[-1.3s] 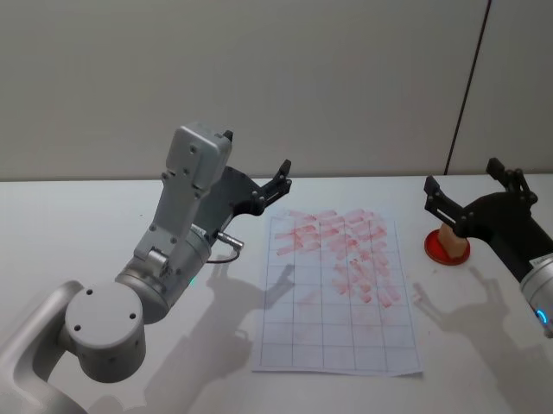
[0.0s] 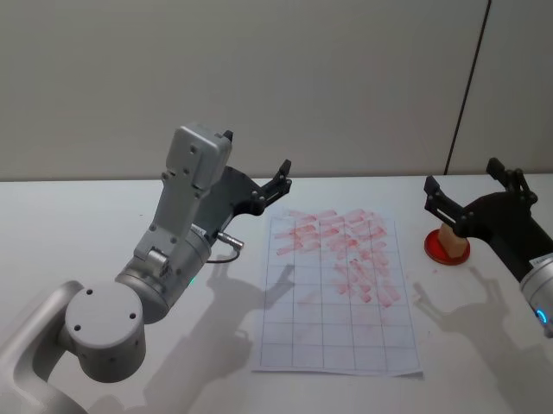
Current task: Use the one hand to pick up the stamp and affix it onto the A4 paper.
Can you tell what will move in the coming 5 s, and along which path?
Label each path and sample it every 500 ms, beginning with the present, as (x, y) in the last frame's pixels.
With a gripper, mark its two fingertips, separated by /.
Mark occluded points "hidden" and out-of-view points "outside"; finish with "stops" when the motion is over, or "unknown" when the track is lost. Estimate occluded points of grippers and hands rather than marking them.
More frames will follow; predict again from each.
wooden stamp: (453, 241) (453, 241) (453, 241) (453, 241) (453, 241) (454, 240) (456, 241) (456, 241) (456, 227) (442, 203) (408, 211)
robot's right gripper: (429, 185)/(488, 167) (430, 193)/(489, 180) (438, 210)/(495, 201) (436, 220)/(491, 212) (433, 230)/(485, 222) (441, 237)/(471, 233) (449, 240)/(460, 238) (448, 245)/(459, 244) (448, 238)/(460, 237) (436, 192)/(448, 190) (394, 210)/(406, 207)

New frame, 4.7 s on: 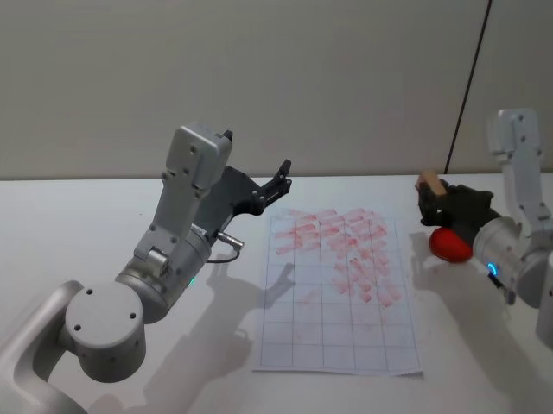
wooden stamp: (433, 191) (391, 225) (365, 260) (359, 289) (357, 294) (358, 294) (373, 250) (414, 218) (456, 220) (462, 229) (457, 235)
robot's right gripper: (421, 191)/(433, 188) (380, 227)/(392, 224) (356, 263)/(367, 259) (350, 291)/(361, 287) (349, 303)/(360, 298) (350, 305)/(360, 300) (359, 261)/(370, 256) (406, 211)/(418, 208) (452, 224)/(464, 222) (456, 231)/(468, 229) (442, 233)/(468, 229)

